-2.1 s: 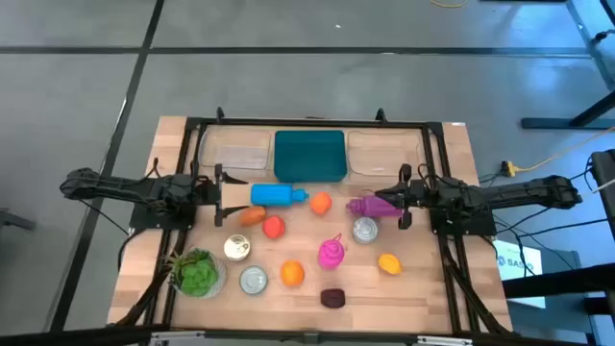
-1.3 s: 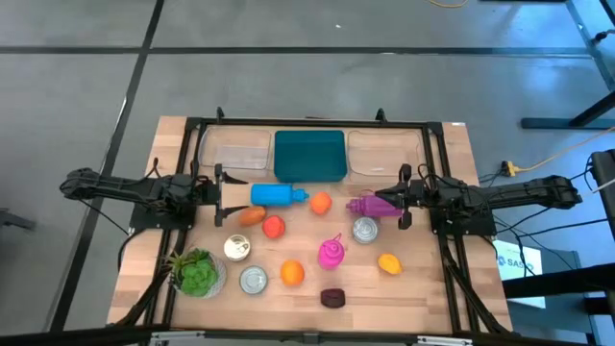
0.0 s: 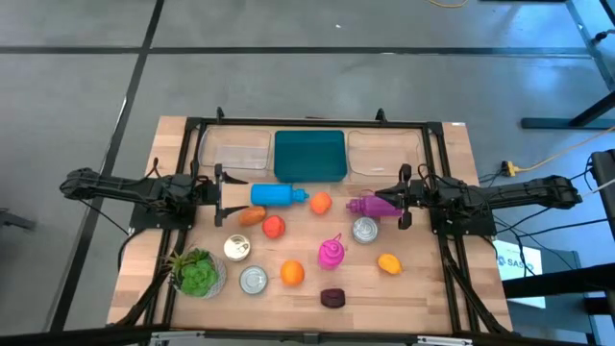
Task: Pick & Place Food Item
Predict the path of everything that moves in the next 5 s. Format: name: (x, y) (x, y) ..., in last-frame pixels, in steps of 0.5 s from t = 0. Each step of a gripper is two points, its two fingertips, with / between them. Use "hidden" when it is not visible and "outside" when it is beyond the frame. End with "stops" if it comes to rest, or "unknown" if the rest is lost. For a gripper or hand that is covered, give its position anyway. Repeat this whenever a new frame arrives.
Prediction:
robot's left gripper: (249, 184)/(249, 206) (248, 177)/(249, 199) (237, 155)/(237, 163) (233, 150)/(235, 158) (231, 149)/(229, 154) (228, 145)/(223, 152) (230, 145)/(228, 154) (232, 147)/(230, 156) (233, 149)/(232, 157) stops
robot's right gripper: (375, 194)/(375, 193) (375, 193)/(376, 191) (395, 167)/(394, 166) (395, 166)/(394, 166) (404, 166)/(404, 164) (398, 157)/(398, 155) (378, 162)/(378, 160) (359, 185)/(361, 172) (354, 215)/(352, 201) (355, 227)/(352, 214) (357, 237)/(357, 226)

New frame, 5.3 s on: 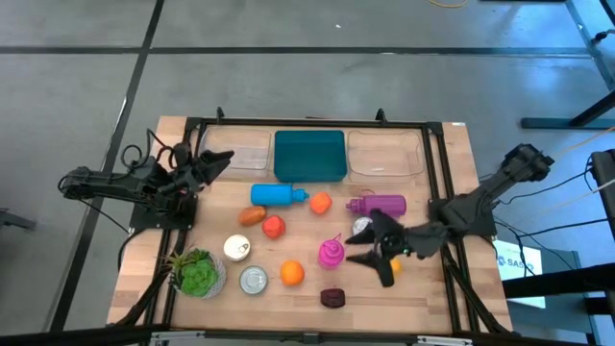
pink bottle: (331, 254) (331, 254) (331, 254) (331, 254) (331, 254) (330, 254) (330, 254) (330, 254) (333, 243) (345, 208) (361, 167)
robot's left gripper: (237, 155)/(234, 164) (239, 161)/(235, 172) (240, 163)/(235, 175) stops
robot's right gripper: (344, 260)/(344, 244) (328, 259)/(333, 240) (329, 255)/(334, 237) (330, 252)/(335, 234) (327, 254)/(334, 236) (328, 252)/(333, 239) (330, 248)/(331, 245) (330, 246)/(332, 242) (336, 233)/(337, 230) (357, 191)/(359, 189) (376, 148)/(378, 146)

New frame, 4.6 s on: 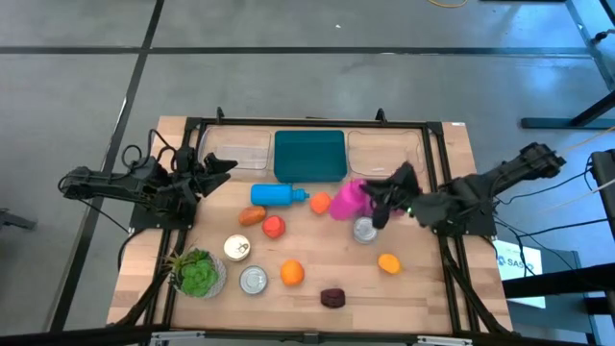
pink bottle: (348, 200) (364, 159) (370, 138) (362, 141) stops
robot's right gripper: (361, 183)/(363, 180) (377, 143)/(380, 141) (380, 122)/(382, 120) (363, 124)/(366, 122) (365, 127)/(368, 126) (365, 128)/(368, 127) (359, 131)/(371, 127) (355, 132)/(368, 127) (358, 130)/(371, 125) (368, 130)/(381, 124) (369, 157)/(373, 148)

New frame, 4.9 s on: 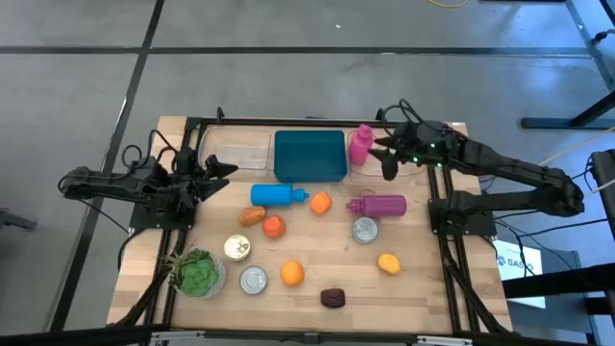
robot's right gripper: (367, 152)/(373, 143) (364, 190)/(365, 180) (354, 223)/(351, 207) (352, 219)/(349, 199) (357, 213)/(356, 195) (356, 214)/(355, 197) (356, 214)/(355, 196) (355, 212)/(354, 195) (354, 212)/(354, 195) (355, 215)/(356, 199) (356, 213)/(357, 201)

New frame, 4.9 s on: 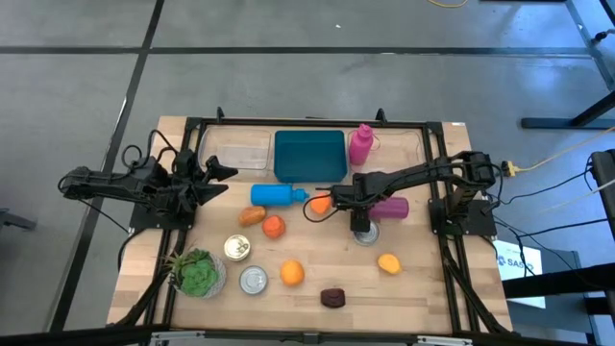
purple bottle: (382, 207) (372, 205) (367, 183) (388, 160) (401, 157) (403, 152) (396, 144) (397, 138) (392, 138) (387, 139) (383, 140)
robot's right gripper: (357, 213)/(357, 201) (343, 201)/(347, 190) (346, 163)/(356, 155) (382, 134)/(395, 130) (404, 136)/(416, 136) (408, 132)/(419, 133) (393, 118)/(405, 116) (398, 118)/(409, 117) (388, 119)/(399, 116) (380, 119)/(390, 115) (378, 120)/(389, 115)

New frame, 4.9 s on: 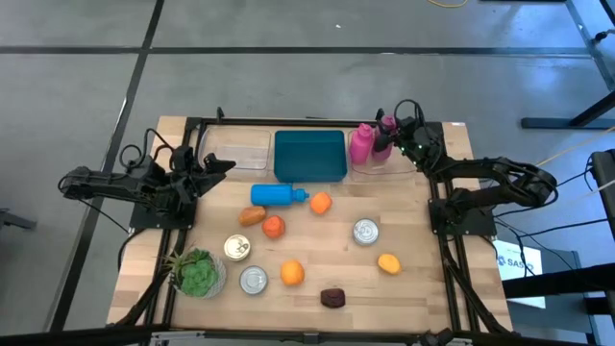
robot's left gripper: (239, 166)/(231, 178) (239, 166)/(231, 177) (239, 166)/(231, 177) (239, 166)/(230, 177) (239, 166)/(230, 177) (239, 166)/(230, 177) (239, 167)/(230, 178) (241, 168)/(235, 180) (274, 172)/(275, 195) (300, 187)/(300, 208) (302, 189)/(302, 208)
robot's right gripper: (378, 120)/(388, 115) (377, 121)/(388, 116) (376, 123)/(388, 116) (375, 122)/(389, 115) (377, 116)/(391, 110) (379, 115)/(392, 106) (370, 114)/(381, 101) (346, 145)/(352, 127) (344, 149)/(350, 132) (355, 157)/(360, 139) (363, 160)/(367, 142)

